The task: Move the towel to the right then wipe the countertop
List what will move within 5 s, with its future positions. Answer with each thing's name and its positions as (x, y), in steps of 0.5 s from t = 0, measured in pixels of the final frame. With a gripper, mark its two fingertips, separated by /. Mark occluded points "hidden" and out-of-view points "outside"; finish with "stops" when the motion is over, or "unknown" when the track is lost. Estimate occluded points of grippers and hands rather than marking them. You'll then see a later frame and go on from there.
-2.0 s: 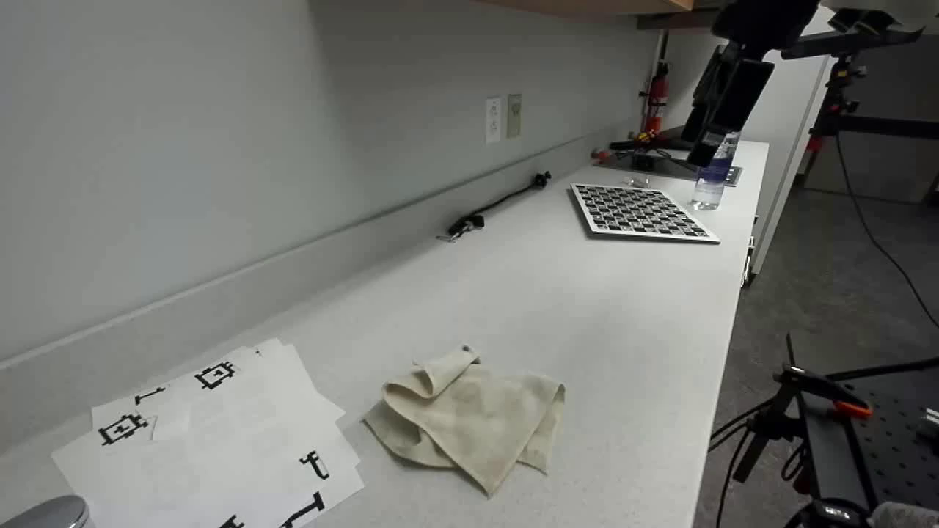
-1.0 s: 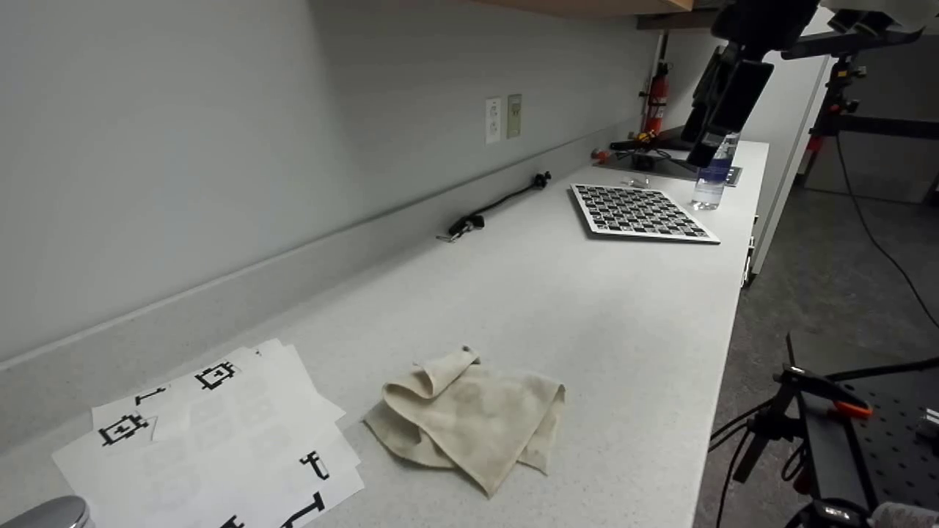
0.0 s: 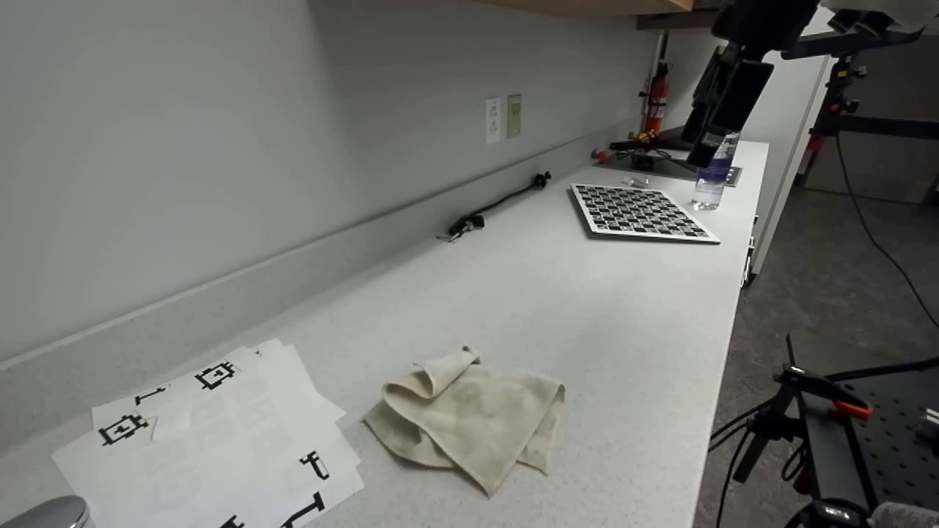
gripper: (688, 140)/(695, 163) (684, 150)/(693, 174) (660, 198)/(677, 230) (593, 239)/(609, 279) (535, 285)/(549, 334) (511, 329)/(526, 385) (509, 329)/(523, 385) (498, 341)/(506, 394) (472, 365)/(478, 420) (461, 382)/(466, 438) (458, 397)/(460, 435)

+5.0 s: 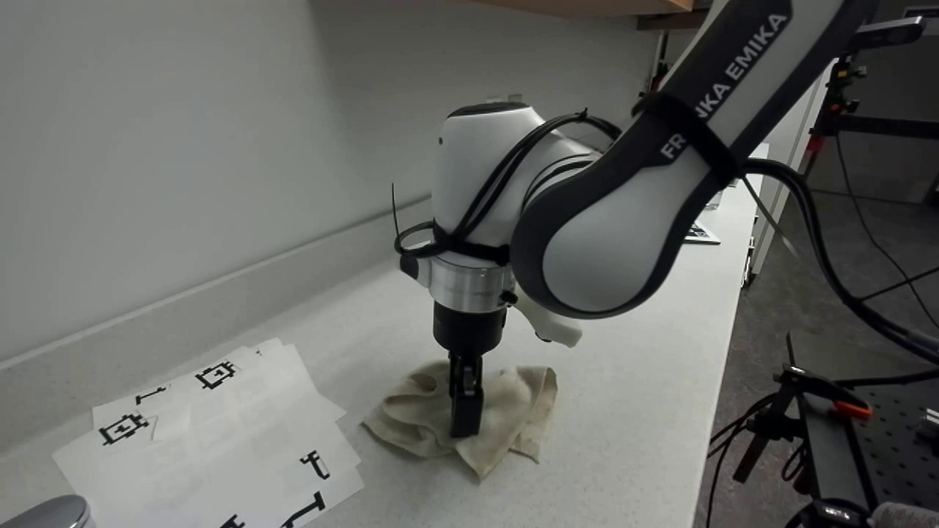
beige towel: (467, 415) (482, 382) (498, 349) (547, 301) (568, 307) (568, 312) stops
gripper: (458, 397)/(460, 435) (459, 398)/(459, 404) (484, 358)/(484, 358) (535, 305)/(535, 305) (568, 294)/(563, 301) (572, 274)/(553, 296) (567, 251)/(541, 278) (571, 250)/(545, 278) (574, 265)/(549, 293) (577, 287)/(554, 315) (577, 288)/(553, 316)

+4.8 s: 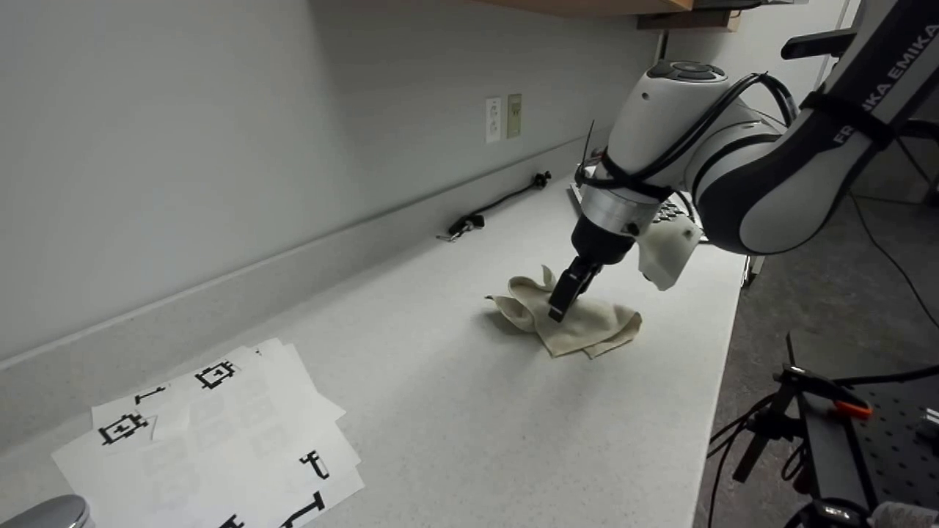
beige towel: (565, 315) (563, 317) (558, 314) (552, 312) (525, 324) (481, 343) (483, 329) (516, 300) (535, 291) (501, 315) (461, 340)
gripper: (578, 290)/(555, 318) (571, 289)/(548, 316) (552, 304)/(541, 317) (539, 304)/(537, 306) (513, 319)/(511, 321) (469, 337)/(467, 340) (470, 325)/(469, 327) (503, 297)/(501, 299) (527, 286)/(525, 288) (496, 307)/(494, 309) (442, 342)/(440, 345)

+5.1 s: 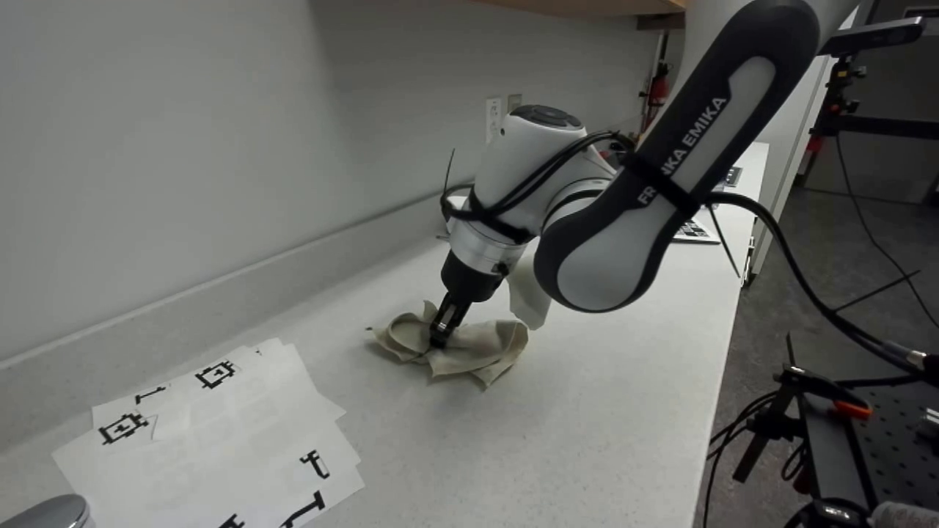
beige towel: (450, 346) (474, 315) (505, 297) (508, 301) (483, 324) (465, 341) (478, 338) (492, 334) (504, 330) (512, 322) (531, 308)
gripper: (438, 342)/(437, 345) (461, 313)/(460, 316) (502, 289)/(501, 291) (496, 298)/(494, 300) (448, 341)/(446, 344) (456, 331)/(454, 334) (506, 299)/(504, 301) (522, 298)/(520, 301) (475, 344)/(473, 347) (464, 355)/(463, 359) (520, 301)/(519, 304)

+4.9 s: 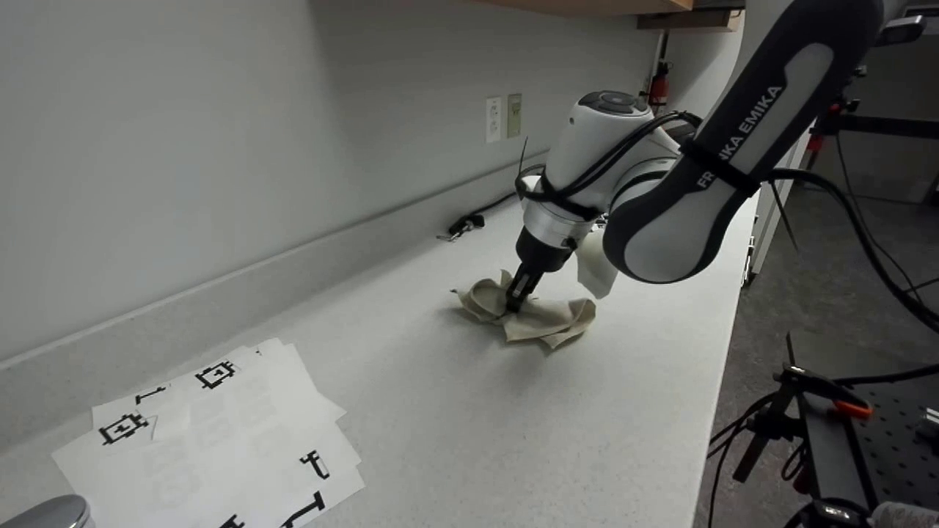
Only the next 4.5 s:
beige towel: (525, 311) (563, 290) (531, 299) (533, 290) (541, 282) (537, 315) (511, 374) (499, 397) stops
gripper: (512, 308)/(511, 310) (552, 282)/(550, 284) (521, 288)/(519, 290) (510, 284)/(507, 287) (524, 268)/(521, 271) (541, 271)/(534, 279) (555, 253)/(534, 278) (560, 236)/(536, 263) (568, 220)/(545, 246) (589, 217)/(566, 244)

